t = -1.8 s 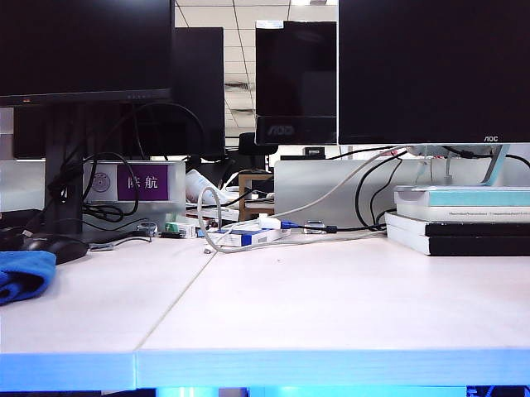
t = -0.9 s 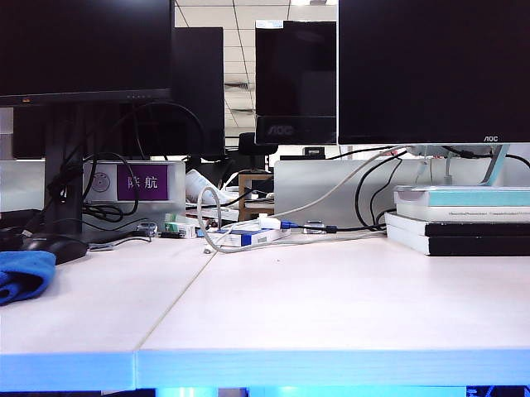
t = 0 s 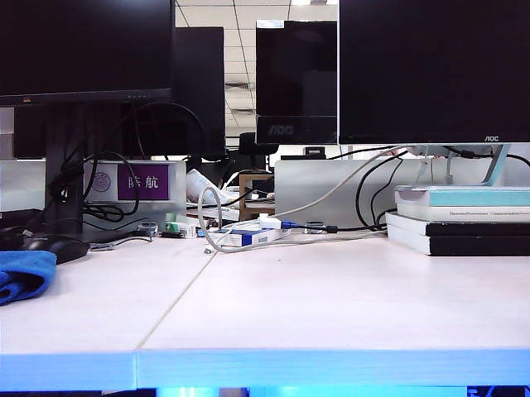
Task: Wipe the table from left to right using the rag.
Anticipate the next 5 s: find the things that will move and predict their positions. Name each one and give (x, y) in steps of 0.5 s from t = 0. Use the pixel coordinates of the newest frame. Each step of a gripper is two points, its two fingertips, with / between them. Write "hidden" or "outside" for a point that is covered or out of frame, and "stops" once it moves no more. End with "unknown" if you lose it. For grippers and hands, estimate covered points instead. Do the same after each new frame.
blue rag: (23, 275) (23, 275) (23, 275) (23, 275) (23, 275) (23, 275) (24, 272) (30, 271) (59, 279) (98, 289) (133, 292)
robot's left gripper: outside outside (4, 61)/(7, 60) outside/(33, 132) outside/(26, 213) outside/(10, 257) outside/(2, 280) outside (52, 287)/(56, 287) (117, 296)/(121, 297) (158, 300)/(161, 300)

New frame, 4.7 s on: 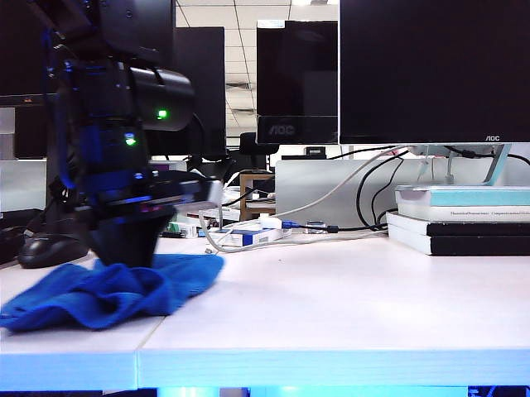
blue rag: (116, 291) (156, 292) (218, 290) (271, 288) (316, 288) (358, 288) (413, 293) (450, 297) (480, 299) (494, 298) (507, 299)
robot's left gripper: (137, 298)/(140, 298) (173, 301)/(176, 301) (235, 297)/(238, 298) (290, 296)/(294, 296) (336, 302)/(340, 302) (373, 301)/(377, 301) (438, 315)/(444, 315) (471, 315)/(477, 314) (527, 317)/outside outside outside

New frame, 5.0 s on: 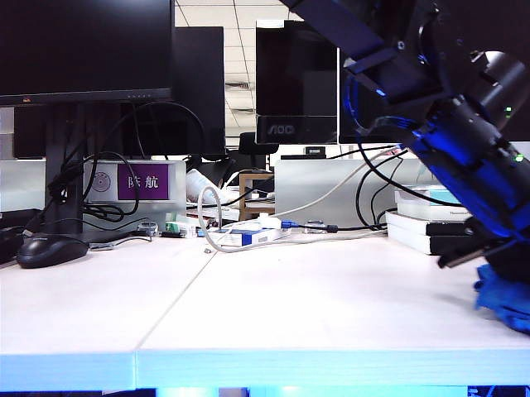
blue rag: (508, 299) (519, 291) (524, 281) (524, 281) (522, 280) (520, 284) (519, 288) (520, 289) (517, 282) (511, 273) (508, 268)

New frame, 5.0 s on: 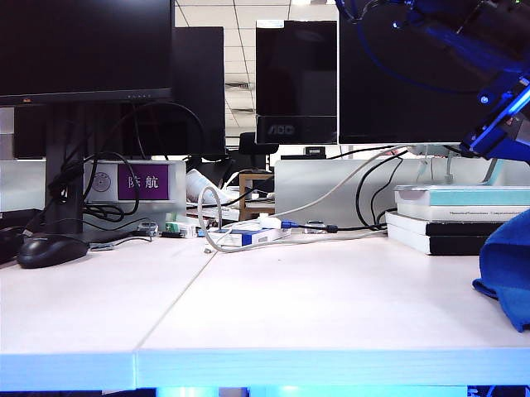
blue rag: (508, 268) (508, 268) (507, 268) (505, 271) (506, 282) stops

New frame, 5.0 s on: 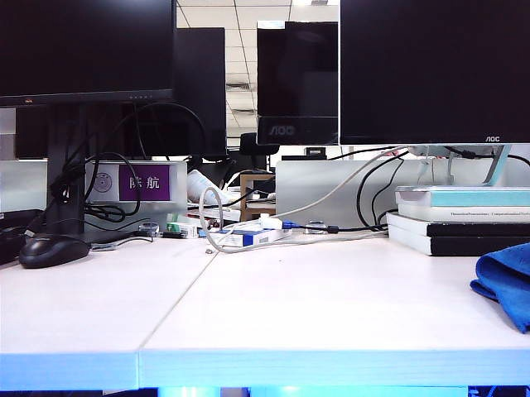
robot's left gripper: outside outside outside (79, 77)/(81, 75) outside outside stops

